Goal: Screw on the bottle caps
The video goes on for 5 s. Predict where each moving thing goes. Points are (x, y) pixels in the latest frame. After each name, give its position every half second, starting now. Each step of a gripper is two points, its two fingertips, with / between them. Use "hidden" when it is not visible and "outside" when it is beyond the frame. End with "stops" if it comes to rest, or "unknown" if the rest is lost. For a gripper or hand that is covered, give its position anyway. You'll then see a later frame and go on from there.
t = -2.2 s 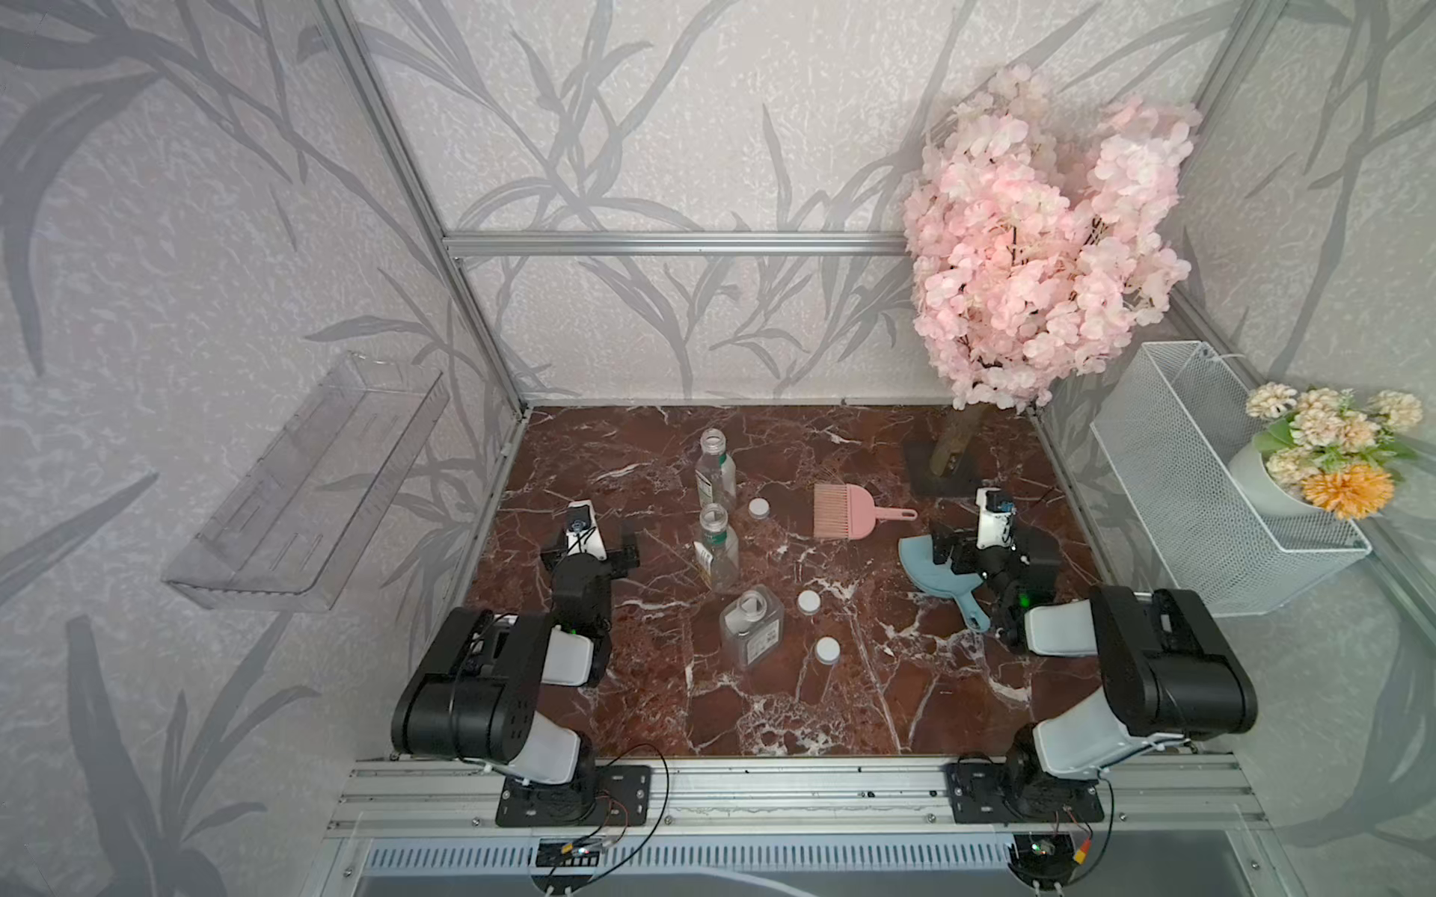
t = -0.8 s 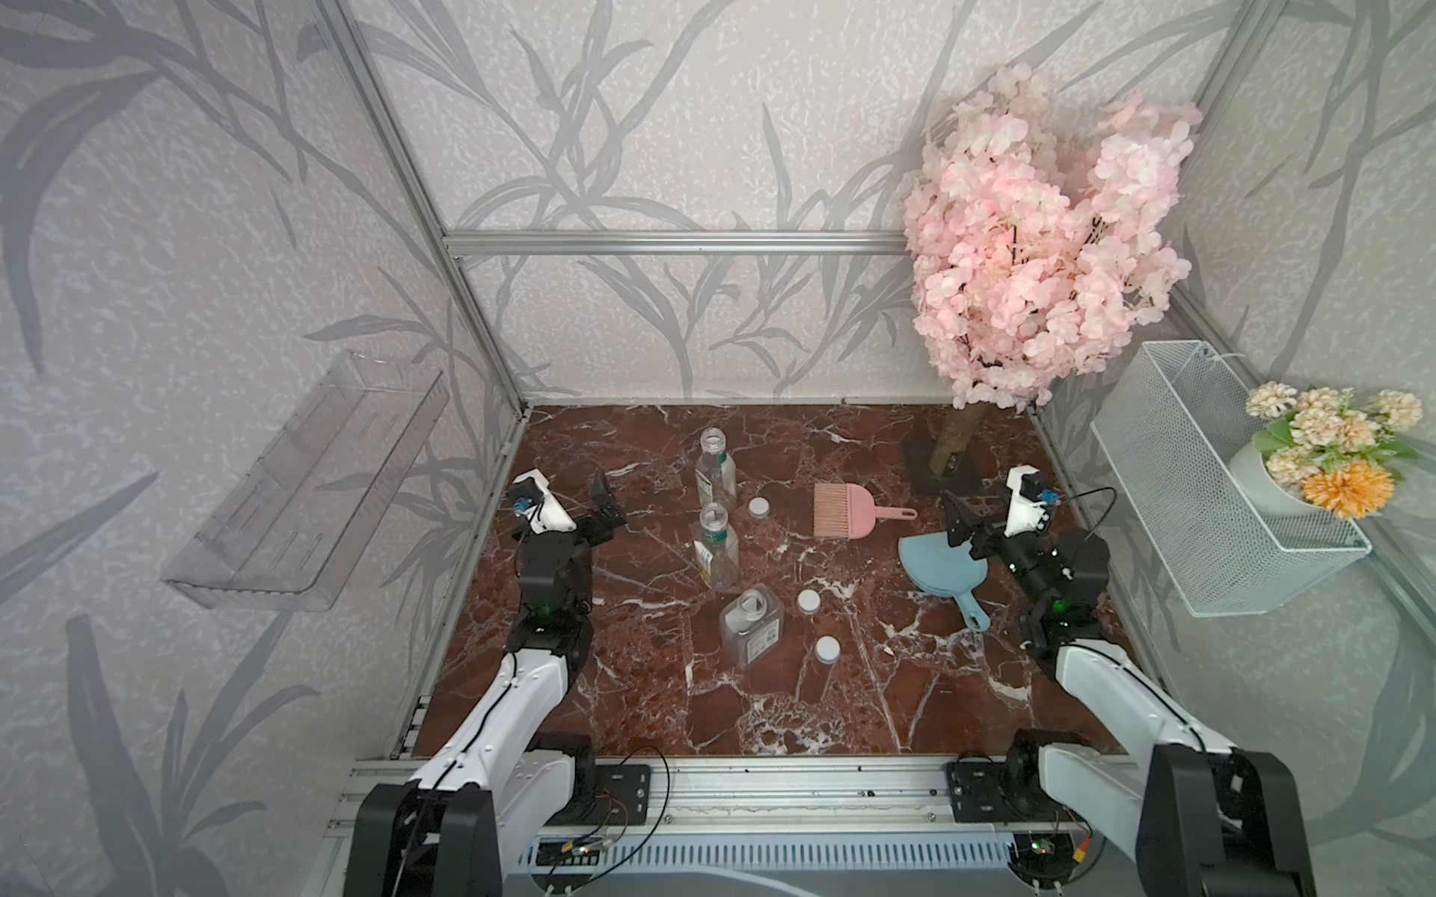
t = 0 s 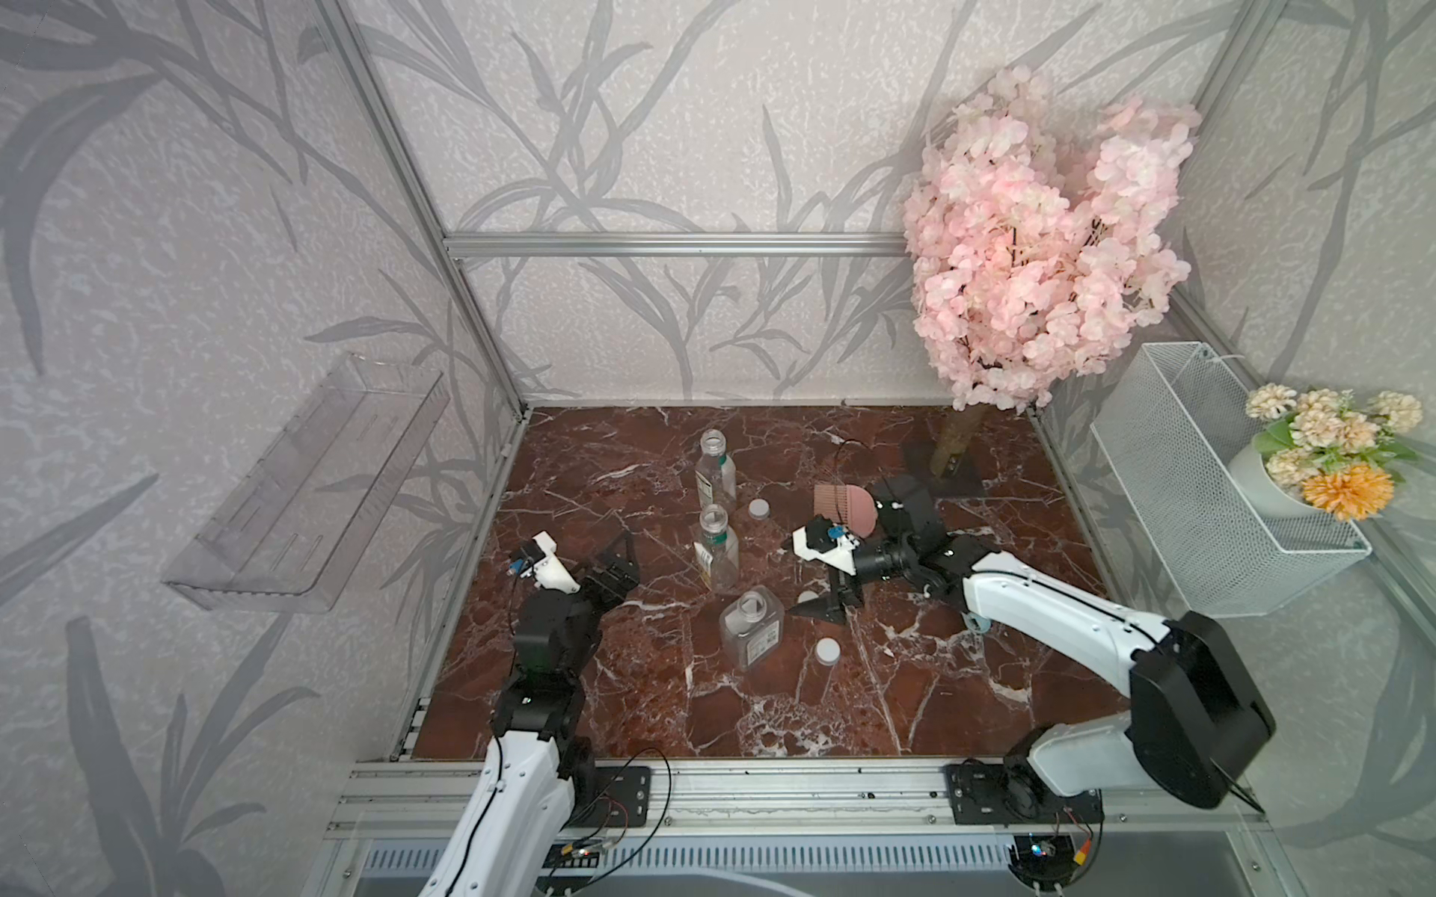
square clear plastic bottle: (752, 626) (752, 626) (758, 619) (779, 603) (837, 572) (838, 583) (839, 591) (808, 561) (760, 528) (742, 520) (740, 519)
left gripper: (628, 531)/(570, 514) (637, 536)/(577, 516) (651, 523)/(594, 502) (691, 528)/(642, 499) (808, 588)/(776, 533) (829, 610)/(807, 551) (847, 623)/(834, 567) (820, 582)/(798, 542) (778, 543)/(744, 511) (762, 533)/(726, 504) (760, 533)/(725, 503)
right gripper: (790, 610)/(814, 556) (761, 630)/(767, 576) (763, 625)/(769, 581) (782, 609)/(788, 573) (841, 579)/(850, 541) (840, 591)/(848, 553) (840, 602)/(847, 561) (858, 593)/(875, 542) (853, 608)/(880, 561) (834, 632)/(863, 596) (826, 642)/(854, 617)

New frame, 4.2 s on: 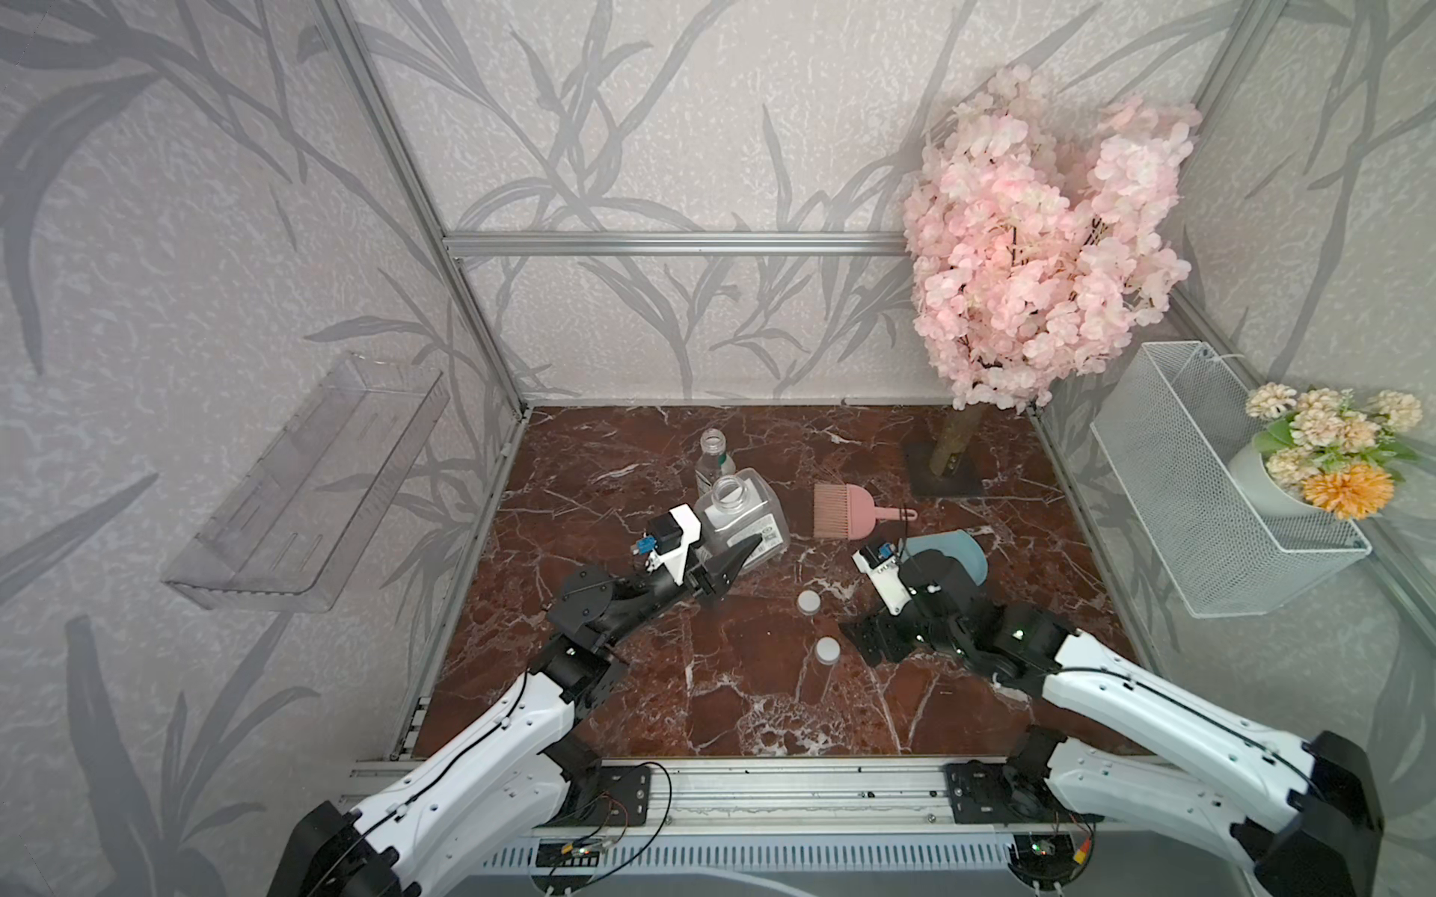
square clear plastic bottle: (743, 520) (741, 520) (740, 519) (738, 518) (742, 520) (780, 540) (809, 557) (833, 573) stops
large white bottle cap: (826, 650) hidden hidden hidden hidden (893, 536) (879, 536) (860, 536) (857, 536) stops
left gripper: (763, 534)/(727, 505) (761, 533)/(725, 504) (760, 532)/(724, 503) (758, 531)/(722, 502) (762, 533)/(726, 504) (795, 557)/(766, 523) (823, 575)/(799, 539) (849, 591)/(828, 555) stops
right gripper: (839, 626)/(868, 583) (831, 636)/(859, 604) (823, 647)/(850, 625) (814, 657)/(841, 646) (826, 652)/(850, 640) (871, 564)/(892, 548) (868, 545)/(888, 526) (852, 547)/(870, 527) (848, 548)/(866, 527) stops

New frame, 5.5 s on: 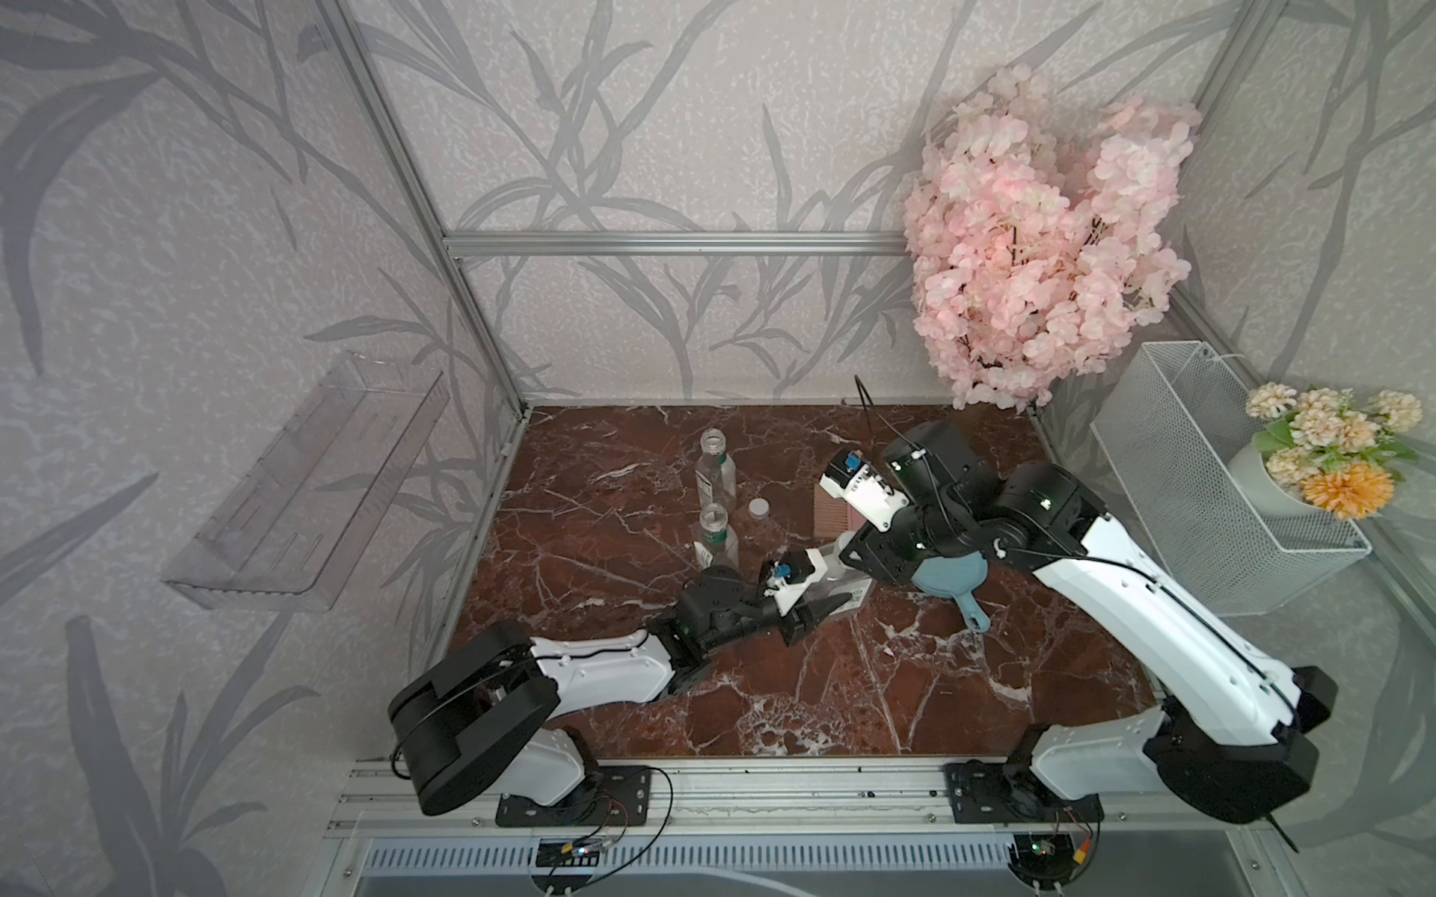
right gripper: (839, 554)/(859, 531) (839, 554)/(859, 531) (839, 554)/(859, 531) (849, 543)/(871, 520) (873, 518)/(893, 496) (847, 514)/(874, 496) (839, 517)/(866, 489) stops

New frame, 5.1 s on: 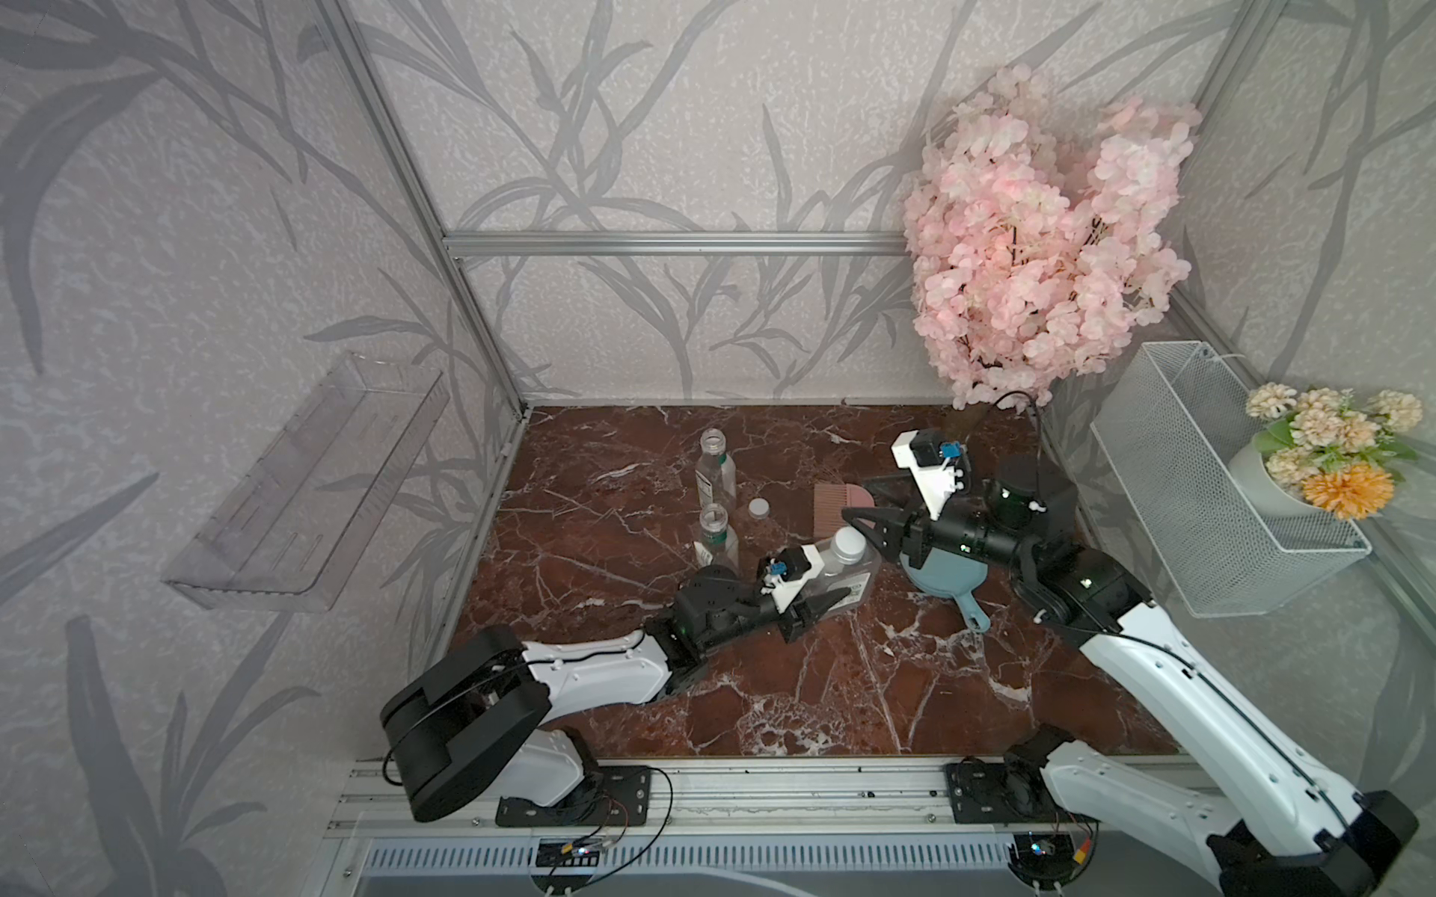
square clear plastic bottle: (830, 572) (819, 561) (821, 567) (822, 568) (823, 569) (822, 569) (816, 564) (805, 556) stops
large white bottle cap: (848, 540) (828, 525) (832, 535) (833, 536) (835, 536) (835, 536) (831, 531) (822, 520) stops
left gripper: (850, 588)/(828, 554) (837, 572)/(812, 540) (841, 584)/(818, 548) (841, 586)/(820, 550) (841, 587)/(821, 552) (840, 586)/(820, 551) (834, 580)/(812, 546) (823, 569)/(797, 538) (817, 561)/(788, 533) stops
right gripper: (841, 511)/(866, 482) (864, 545)/(871, 496) (842, 559)/(837, 504) (836, 559)/(832, 510) (833, 556)/(830, 515) (831, 553)/(831, 517) (824, 545)/(831, 515) (812, 532)/(829, 507) (805, 520)/(828, 500) stops

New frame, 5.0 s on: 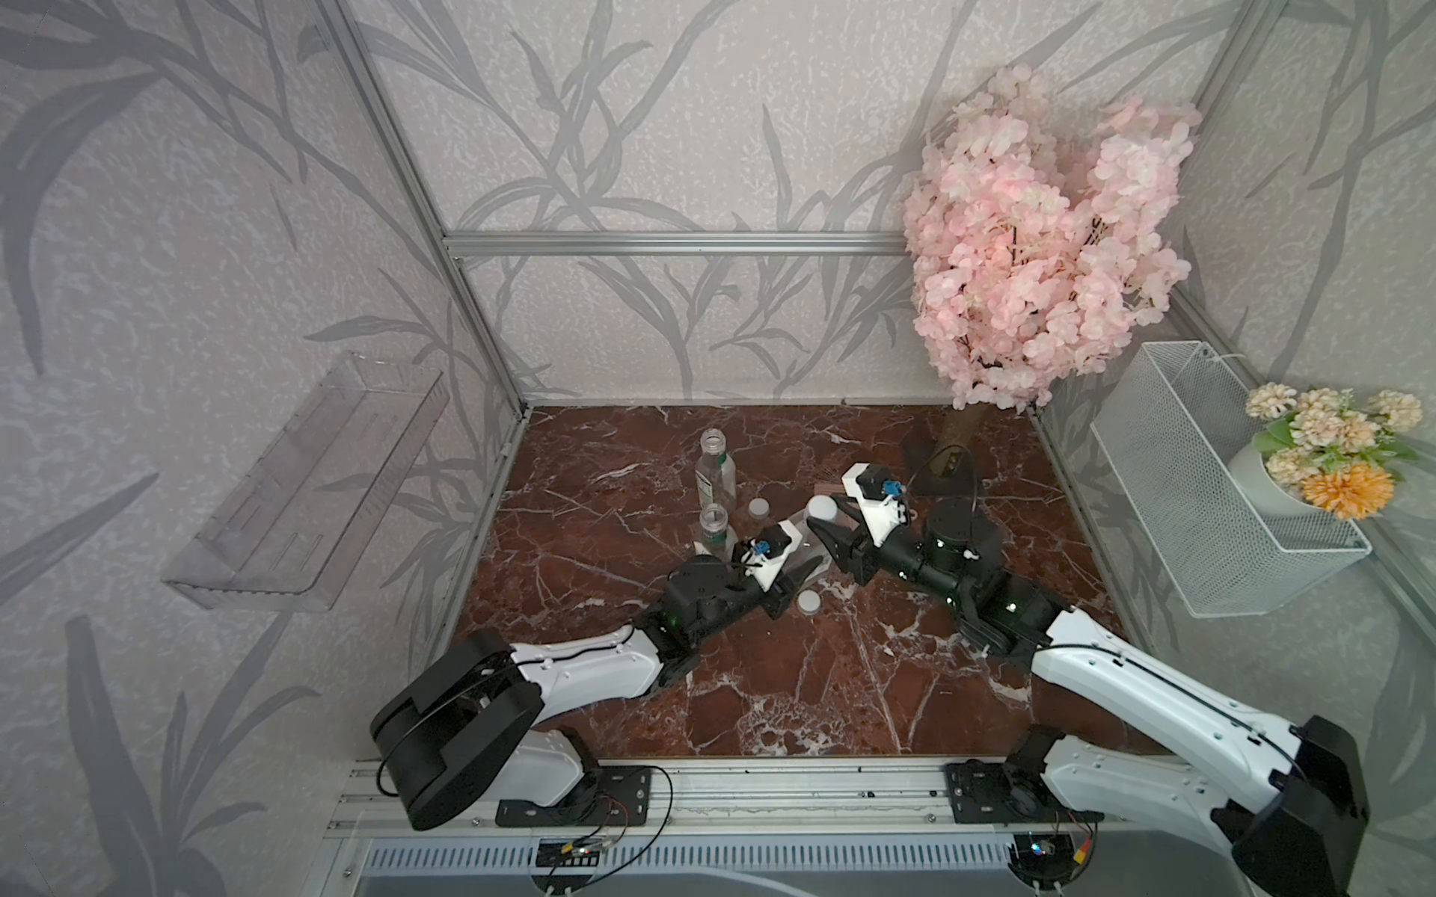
square clear plastic bottle: (799, 549) (801, 549) (812, 556) (824, 570) (826, 572) (828, 572) (824, 570) (814, 561) (796, 544) (793, 539) (805, 549)
large white bottle cap: (821, 509) (823, 509) (830, 518) (840, 537) (841, 540) (841, 540) (840, 539) (833, 527) (818, 505) (813, 497) (823, 511)
left gripper: (821, 556)/(788, 531) (823, 556)/(790, 531) (835, 563)/(803, 536) (842, 584)/(820, 550) (844, 590)/(823, 554) (843, 590)/(823, 554) (840, 588)/(821, 552) (831, 573)/(806, 541) (816, 550)/(782, 526) (813, 544)/(777, 521) (828, 554)/(792, 529)
right gripper: (808, 520)/(835, 496) (812, 536)/(853, 487) (868, 540)/(902, 478) (854, 560)/(853, 494) (839, 564)/(835, 509) (836, 560)/(835, 517) (833, 553)/(837, 519) (821, 537)/(837, 509) (804, 516)/(831, 492) (805, 531)/(845, 488) (882, 540)/(913, 484)

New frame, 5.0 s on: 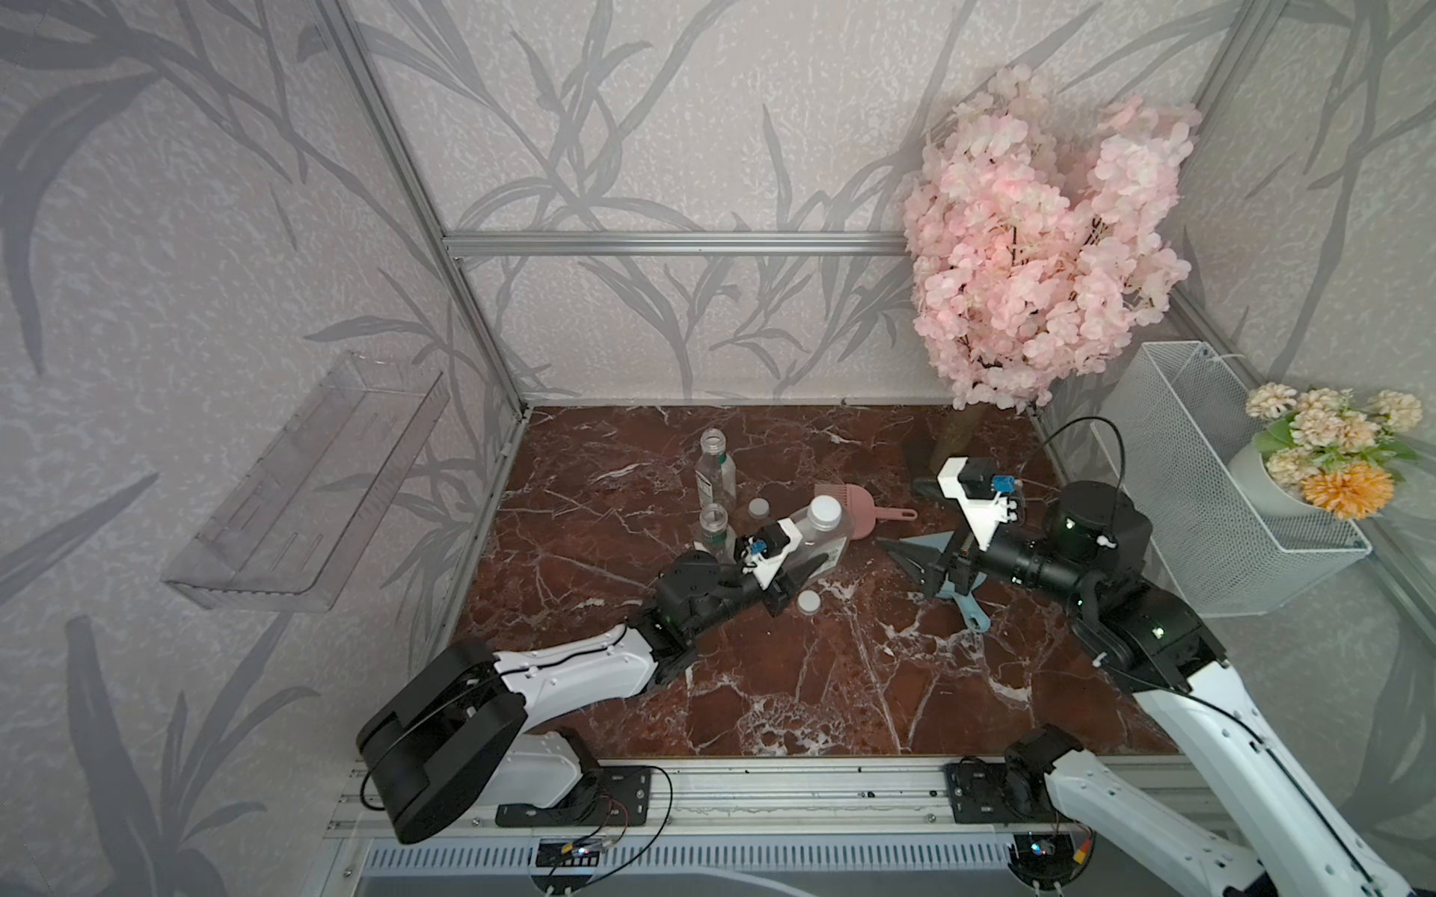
square clear plastic bottle: (805, 549) (826, 572) (828, 574) (828, 574) (823, 570) (801, 549) (784, 534) (779, 523) (822, 567) (832, 581) (832, 583)
large white bottle cap: (823, 511) (844, 543) (846, 545) (846, 545) (842, 539) (822, 510) (803, 493) (790, 480) (835, 538) (846, 556) (848, 556)
left gripper: (828, 554)/(792, 529) (841, 590)/(823, 554) (844, 592)/(826, 556) (844, 592)/(826, 556) (840, 584)/(819, 551) (821, 550)/(787, 529) (804, 534)/(767, 517) (799, 523)/(758, 509) (834, 584)/(816, 550) (844, 601)/(830, 563) (846, 601)/(830, 563)
right gripper: (882, 540)/(913, 484) (846, 570)/(846, 505) (839, 567)/(839, 516) (837, 564)/(840, 523) (829, 553)/(841, 519) (804, 516)/(830, 494) (804, 515)/(837, 492) (846, 558)/(884, 509) (838, 588)/(852, 518) (835, 589)/(844, 532) (835, 576)/(846, 536)

